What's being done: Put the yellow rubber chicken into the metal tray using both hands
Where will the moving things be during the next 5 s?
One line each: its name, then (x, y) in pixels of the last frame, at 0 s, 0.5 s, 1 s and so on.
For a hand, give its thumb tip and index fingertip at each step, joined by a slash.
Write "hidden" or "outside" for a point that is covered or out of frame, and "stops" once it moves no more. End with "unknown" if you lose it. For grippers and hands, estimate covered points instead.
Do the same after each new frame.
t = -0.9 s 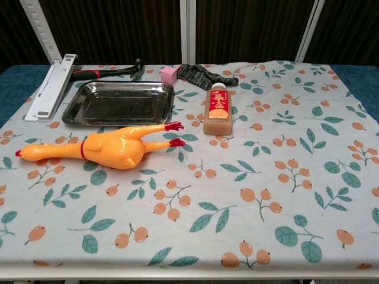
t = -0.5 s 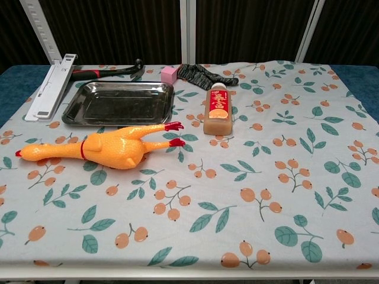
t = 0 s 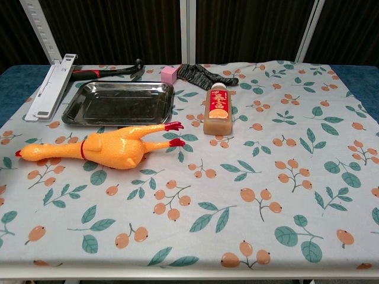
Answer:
yellow rubber chicken: (105, 148) (105, 148) (105, 148) (104, 146) (106, 129) (137, 93) (172, 68) (172, 70) (166, 71) (165, 76) (167, 75)
left robot hand: outside (47, 163)/(76, 121) (70, 163)/(87, 135) (73, 157)/(80, 139) (78, 144)/(81, 126) (97, 113)/(102, 91) (130, 87)/(132, 63) (131, 88)/(134, 64) (128, 90)/(130, 65) (126, 93)/(129, 69) (127, 93)/(130, 69)
right robot hand: outside outside outside outside outside outside (272, 82)/(267, 5) (219, 95)/(175, 19) (208, 93)/(174, 35) (206, 99)/(171, 38) (215, 93)/(174, 24)

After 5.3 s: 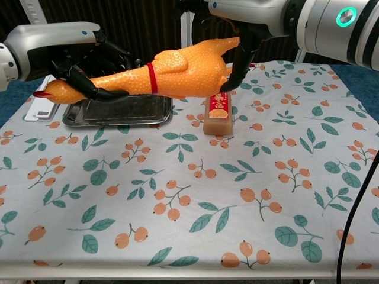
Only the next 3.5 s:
yellow rubber chicken: (168, 75) (165, 86) (165, 88) (150, 80) (122, 77) (114, 73) (117, 93) (117, 98)
left robot hand: (128, 93)/(131, 69) (125, 95)/(129, 73) (121, 93)/(125, 72) (107, 89)/(110, 69) (88, 86)/(89, 68) (86, 85)/(85, 68) (85, 95)/(79, 55) outside
right robot hand: (221, 90)/(176, 16) (204, 108)/(176, 61) (209, 114)/(178, 60) (247, 94)/(223, 26) (303, 77)/(307, 7) outside outside outside

